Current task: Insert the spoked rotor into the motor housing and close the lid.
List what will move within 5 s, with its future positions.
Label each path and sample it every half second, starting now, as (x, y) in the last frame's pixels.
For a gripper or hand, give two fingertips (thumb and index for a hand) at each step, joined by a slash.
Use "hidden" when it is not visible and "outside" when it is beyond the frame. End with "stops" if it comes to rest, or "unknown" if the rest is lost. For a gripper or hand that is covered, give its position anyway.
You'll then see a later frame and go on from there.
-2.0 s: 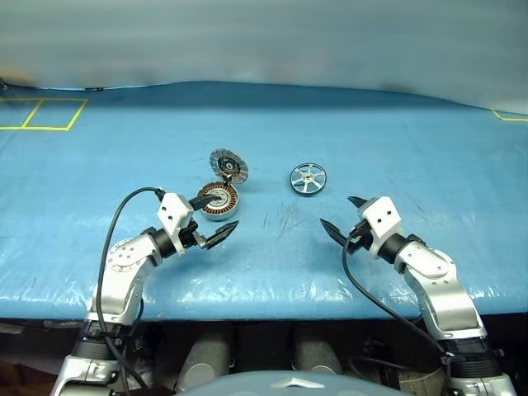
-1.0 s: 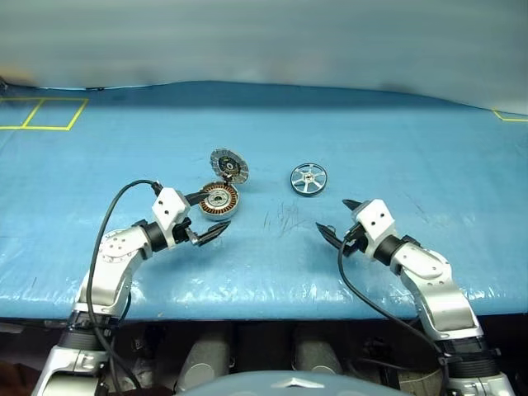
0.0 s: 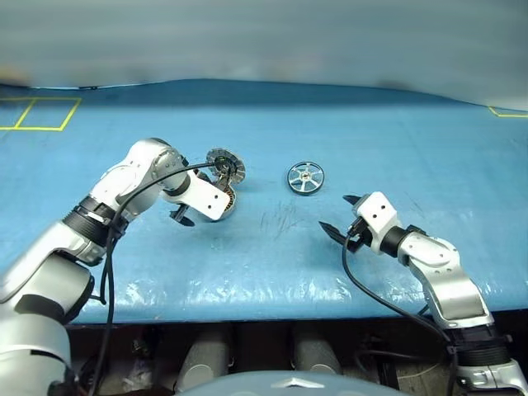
motor housing with copper coils: (219, 200) (219, 200) (219, 200) (219, 200) (218, 202) (230, 211) (254, 220) (264, 220) (281, 222) (276, 221) (276, 221)
round motor lid: (229, 166) (229, 166) (225, 167) (225, 167) (226, 168) (237, 173) (256, 180) (266, 179) (285, 186) (279, 182) (279, 182)
left gripper: (223, 188)/(196, 225) (226, 190)/(199, 222) (225, 193)/(201, 224) (226, 193)/(200, 225) (229, 198)/(205, 229) (240, 207)/(225, 230) (262, 215)/(251, 240) (273, 215)/(265, 241) (288, 216)/(275, 254) (274, 223)/(268, 262) (262, 229)/(268, 269)
right gripper: (342, 196)/(318, 221) (341, 196)/(317, 220) (342, 197)/(318, 222) (338, 200)/(315, 224) (337, 200)/(314, 224) (336, 202)/(313, 226) (340, 208)/(315, 230) (346, 216)/(319, 236) (343, 216)/(315, 236) (340, 219)/(312, 236) (338, 219)/(311, 232)

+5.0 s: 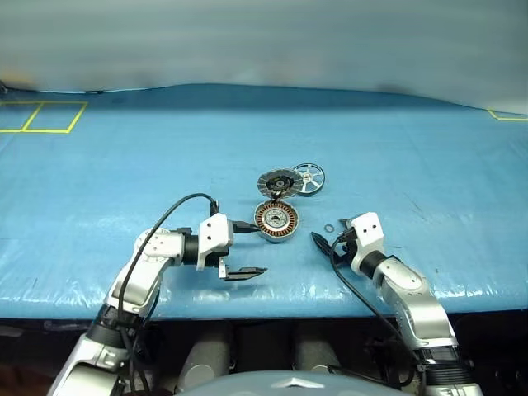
small dark ring washer: (329, 229) (332, 228) (308, 232) (280, 219) (277, 218) stops
left gripper: (262, 229)/(268, 269) (246, 228)/(260, 262) (234, 228)/(250, 260) (237, 227)/(253, 258) (236, 227)/(253, 258) (235, 228)/(253, 258) (236, 228)/(253, 259) (238, 229)/(254, 260) (238, 231)/(255, 262) (239, 233)/(255, 264) (239, 235)/(256, 266)
right gripper: (338, 219)/(311, 232) (335, 225)/(328, 229) (309, 229)/(303, 234) (283, 215)/(276, 223) (280, 213)/(273, 221) (278, 213)/(271, 220) (275, 212)/(268, 220) (272, 212)/(265, 219) (274, 212)/(270, 218) (275, 214)/(271, 220) (276, 216)/(271, 222)

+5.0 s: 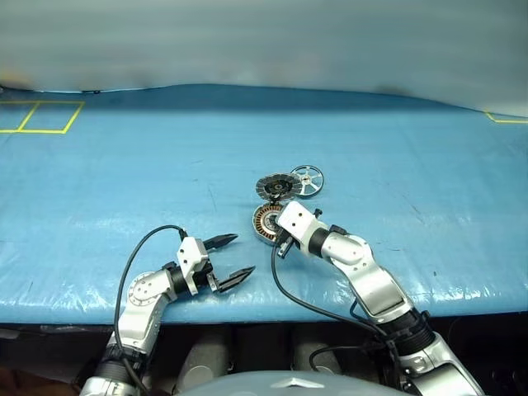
spoked rotor: (307, 180) (307, 180) (307, 180) (307, 180) (307, 180) (307, 180) (307, 180) (307, 180) (306, 181) (256, 191) (219, 209)
right gripper: (276, 216)/(271, 222) (261, 217)/(257, 220) (275, 213)/(271, 218) (277, 214)/(273, 220) (279, 216)/(275, 221) (292, 209)/(286, 215) (324, 189)/(314, 198) (316, 178)/(307, 187) (311, 178)/(304, 186) (312, 185)/(305, 193) (316, 188)/(309, 195)
human hand: outside outside outside outside outside outside (512, 343)/(521, 357) (515, 325)/(525, 343) (345, 201)/(348, 199) (260, 179)/(254, 172) (317, 194)/(299, 183)

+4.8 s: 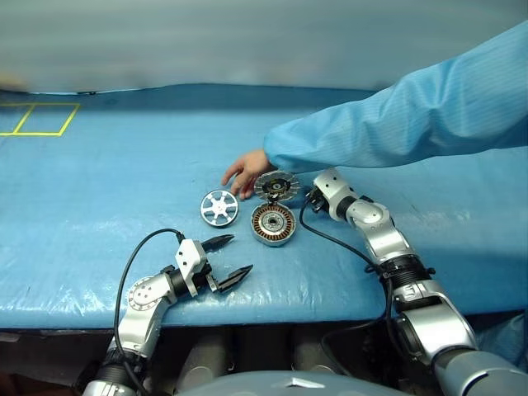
spoked rotor: (219, 209) (218, 210) (217, 211) (219, 210) (219, 210) (221, 209) (221, 209) (221, 209) (222, 212) (224, 231) (238, 238)
left gripper: (234, 236)/(253, 265) (229, 239)/(243, 271) (230, 205)/(241, 244) (214, 197)/(206, 234) (223, 191)/(205, 219) (226, 199)/(212, 210) (225, 203)/(212, 215) (224, 204)/(213, 215) (224, 208)/(215, 219) (223, 220)/(218, 238) (248, 210)/(246, 226)
right gripper: (313, 188)/(305, 196) (322, 189)/(314, 195) (330, 223)/(321, 231) (316, 252)/(309, 261) (319, 250)/(314, 261) (316, 251)/(310, 262) (317, 250)/(311, 261) (315, 248)/(309, 259) (314, 245)/(307, 255) (310, 230)/(302, 238) (300, 236)/(292, 244)
human hand: (233, 193)/(223, 183) (443, 195)/(414, 182) outside outside outside outside outside outside outside outside outside

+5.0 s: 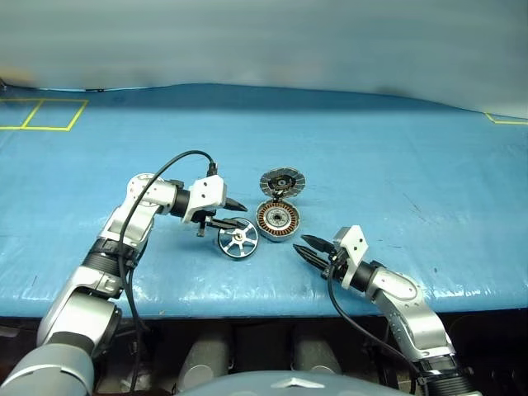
spoked rotor: (238, 238) (234, 238) (232, 236) (232, 235) (232, 234) (232, 234) (229, 233) (236, 225) (263, 210) (268, 211) (271, 211)
left gripper: (248, 210)/(246, 226) (244, 216)/(239, 231) (238, 221)/(232, 236) (234, 222)/(228, 236) (231, 223)/(224, 236) (230, 224)/(223, 236) (231, 224)/(222, 235) (237, 217)/(229, 228) (261, 202)/(251, 214) (267, 203)/(258, 214) (271, 204)/(262, 215)

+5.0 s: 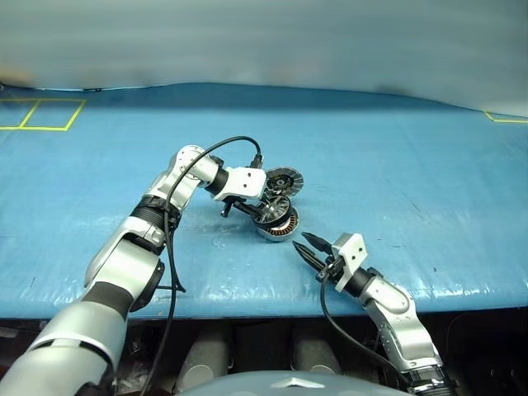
round motor lid: (282, 182) (282, 182) (282, 182) (282, 182) (282, 182) (282, 182) (282, 184) (283, 186) (283, 188) (275, 208) (269, 220)
left gripper: (271, 204)/(262, 215) (271, 203)/(264, 216) (271, 203)/(266, 218) (269, 199)/(264, 218) (254, 206)/(253, 230) (242, 210)/(250, 234) (240, 210)/(252, 233) (239, 212)/(252, 234) (239, 214)/(252, 236) (229, 218)/(243, 238) (226, 220)/(241, 239)
right gripper: (301, 232)/(292, 241) (301, 231)/(292, 240) (301, 231)/(292, 240) (302, 231)/(292, 240) (301, 220)/(294, 227) (289, 207)/(285, 212) (288, 196)/(285, 200) (297, 184)/(294, 187) (307, 171)/(304, 173) (275, 202)/(272, 205) (267, 214)/(264, 218)

